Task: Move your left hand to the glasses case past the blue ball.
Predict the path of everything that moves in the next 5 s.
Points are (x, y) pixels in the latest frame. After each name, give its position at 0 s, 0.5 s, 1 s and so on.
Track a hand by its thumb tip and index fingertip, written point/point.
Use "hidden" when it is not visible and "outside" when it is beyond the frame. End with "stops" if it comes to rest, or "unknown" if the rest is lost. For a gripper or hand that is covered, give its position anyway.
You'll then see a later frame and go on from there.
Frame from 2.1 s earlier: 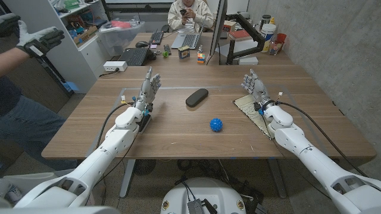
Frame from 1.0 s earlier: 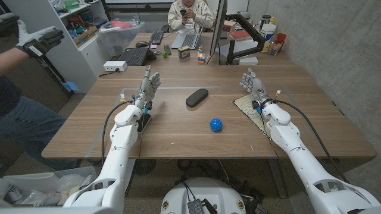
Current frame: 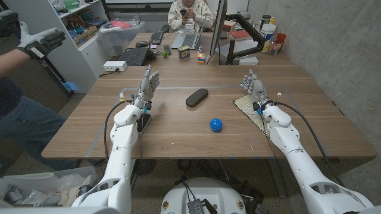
left robot hand: (149, 65)/(158, 72) (150, 63)/(157, 69) (152, 60)/(158, 66) (154, 58)/(159, 63) (155, 56)/(160, 61) (157, 54)/(161, 59) (160, 53)/(162, 58) (163, 53)/(164, 56) (166, 52)/(166, 54) (170, 51)/(168, 53) (173, 51)/(171, 52)
gloved human hand on the left: (2, 18)/(18, 14) (2, 15)/(17, 11) (2, 14)/(17, 9) (2, 12)/(17, 7) (2, 11)/(15, 6) (2, 10)/(15, 5) (2, 9)/(14, 4) (2, 8)/(15, 3) (5, 4)/(15, 2) (9, 1)/(15, 1) (11, 0)/(16, 0)

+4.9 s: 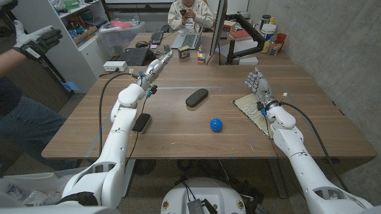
left robot hand: (172, 51)/(170, 52) (176, 51)/(173, 52) (179, 52)/(175, 53) (183, 54)/(179, 53) (187, 55)/(183, 53) (190, 57)/(186, 53) (193, 58)/(189, 54) (195, 60)/(191, 55) (198, 63)/(193, 56) (201, 66)/(195, 58) (204, 68)/(197, 60)
gloved human hand on the left: (11, 0)/(16, 0) (12, 0)/(17, 0) (13, 0)/(17, 0) (14, 0)/(18, 0) (16, 1)/(20, 1) (18, 2)/(23, 3) (21, 4)/(26, 4) (23, 5)/(27, 4) (25, 7)/(29, 7) (27, 10)/(31, 9) (29, 12)/(32, 10)

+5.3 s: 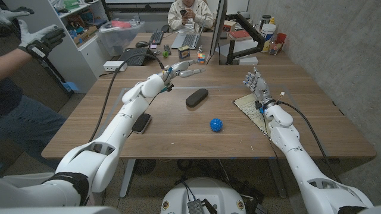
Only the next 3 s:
left robot hand: (205, 70)/(198, 61) (206, 73)/(201, 64) (207, 77)/(204, 67) (208, 80)/(207, 70) (209, 84)/(208, 74) (210, 87)/(209, 78) (209, 88)/(208, 79)
gloved human hand on the left: (30, 13)/(33, 11) (31, 17)/(35, 15) (32, 20)/(36, 18) (33, 24)/(37, 22) (34, 27)/(40, 25) stops

